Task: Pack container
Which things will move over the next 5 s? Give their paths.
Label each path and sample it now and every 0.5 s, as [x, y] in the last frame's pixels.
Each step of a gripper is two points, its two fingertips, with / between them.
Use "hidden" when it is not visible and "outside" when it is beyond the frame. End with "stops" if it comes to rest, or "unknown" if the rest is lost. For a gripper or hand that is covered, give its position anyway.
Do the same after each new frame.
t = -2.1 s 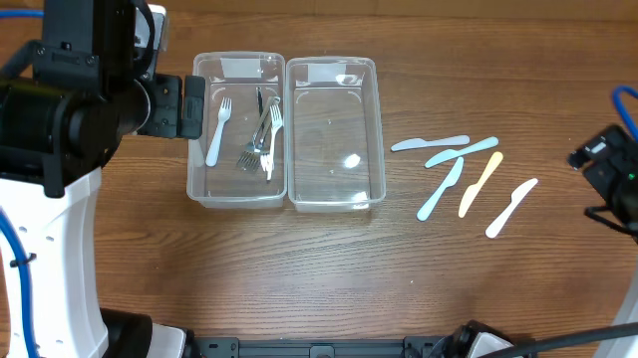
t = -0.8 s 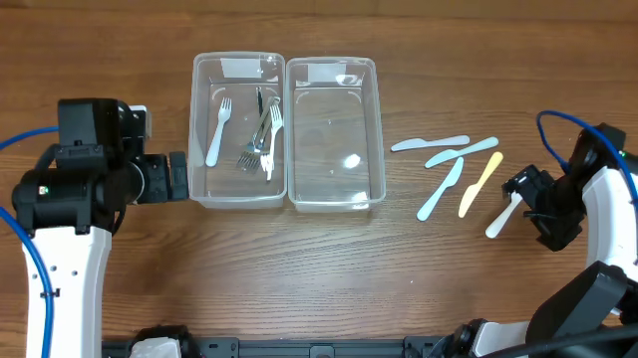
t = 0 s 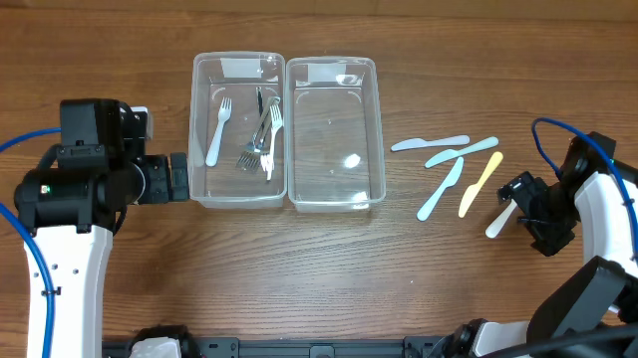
robot's right gripper: [501, 204]/[532, 243] [478, 208]/[510, 242] [475, 213]/[507, 247] [478, 215]/[503, 241] [484, 221]/[497, 235] [487, 222]/[496, 232] [490, 223]/[495, 229] [490, 222]/[495, 227] [491, 220]/[496, 225] [504, 211]/[504, 211] [501, 195]/[518, 210]

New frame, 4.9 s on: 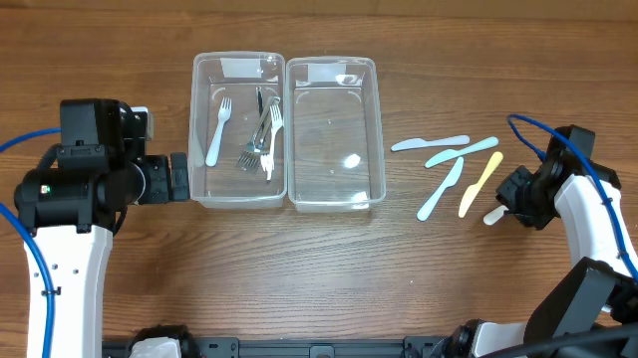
white plastic knife: [514, 200] [514, 200] [514, 200] [513, 197] [511, 195] [510, 193] [507, 190] [505, 187] [504, 184] [506, 186] [509, 190]
robot's right gripper: [502, 199]/[514, 211] [490, 201]/[511, 220] [488, 204]/[507, 222] [495, 212]/[500, 216] [497, 211]/[499, 213] [495, 207]/[497, 209] [488, 203]/[493, 207] [490, 201]/[491, 202] [490, 200]/[491, 201] [495, 200]/[495, 200] [500, 195]/[504, 198]

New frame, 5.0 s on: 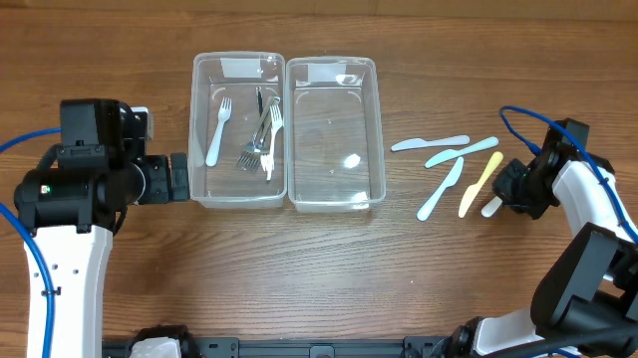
white plastic knife: [509, 190] [509, 190] [509, 190] [509, 190] [509, 190] [511, 192] [511, 193] [453, 157] [394, 121] [348, 130] [345, 152]
robot's right gripper: [500, 195]/[504, 198] [537, 145]/[561, 165] [512, 172]/[535, 190] [506, 177]/[528, 195] [501, 183]/[522, 200] [506, 191]/[513, 197] [508, 193]/[511, 195] [512, 191]/[515, 193] [391, 126]/[395, 126] [341, 137]/[344, 136] [334, 137]/[351, 134]

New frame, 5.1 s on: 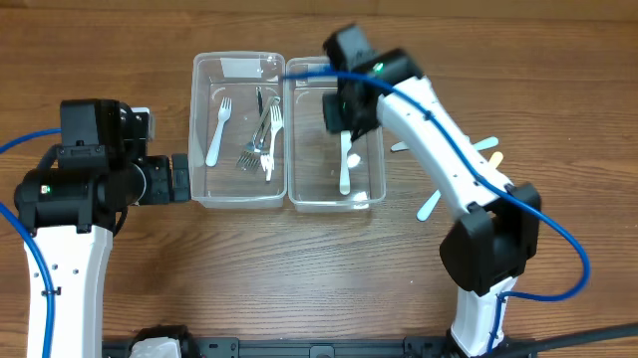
light blue plastic knife: [442, 189] [442, 189] [442, 189] [442, 189] [442, 189] [441, 188] [406, 155] [360, 114] [350, 135] [340, 156] [337, 161]
robot's right gripper: [335, 121]/[353, 120] [461, 96]/[492, 114] [433, 166]/[458, 182] [430, 176]/[454, 192] [434, 185]/[448, 194] [440, 189]/[442, 191] [441, 139]/[444, 140] [352, 122]/[356, 122] [337, 146]/[352, 144] [436, 60]/[464, 68] [522, 126]/[551, 152]

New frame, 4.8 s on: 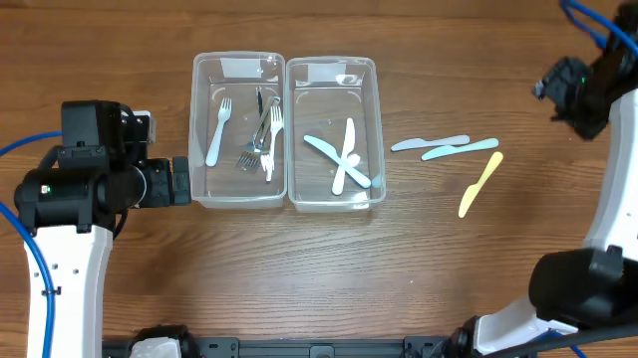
yellow plastic knife: [480, 185] [480, 185] [480, 185] [481, 186] [482, 187] [465, 179] [390, 134] [338, 121] [314, 144] [308, 147] [308, 147]
robot's right gripper: [538, 93]/[567, 119] [490, 165]/[517, 189] [466, 178]/[493, 198] [474, 184]/[488, 194] [478, 187]/[484, 191] [480, 187]/[482, 189] [409, 90]/[413, 90] [334, 129]/[337, 128] [329, 136]/[344, 133] [436, 51]/[461, 66] [516, 86]/[533, 112]

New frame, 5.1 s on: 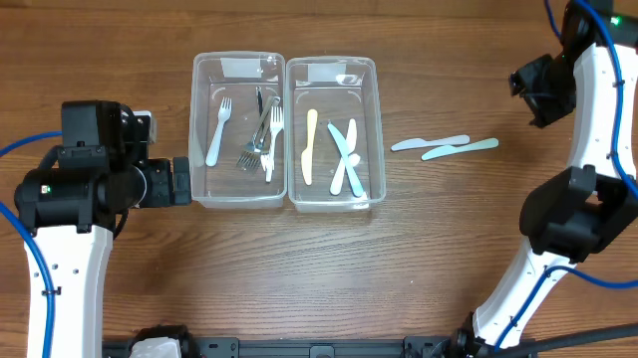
mint green plastic knife: [460, 149] [460, 149] [460, 149] [460, 149] [465, 159] [465, 159] [417, 158] [369, 157] [330, 157] [324, 159] [319, 161]
robot's right gripper: [514, 96]/[531, 122] [497, 120]/[513, 143] [483, 139]/[499, 161] [483, 138]/[496, 156] [486, 146]/[490, 152] [486, 147]/[490, 153] [473, 92]/[479, 97] [344, 85]/[352, 86] [329, 121]/[345, 121] [401, 63]/[423, 76] [474, 76]/[497, 119]

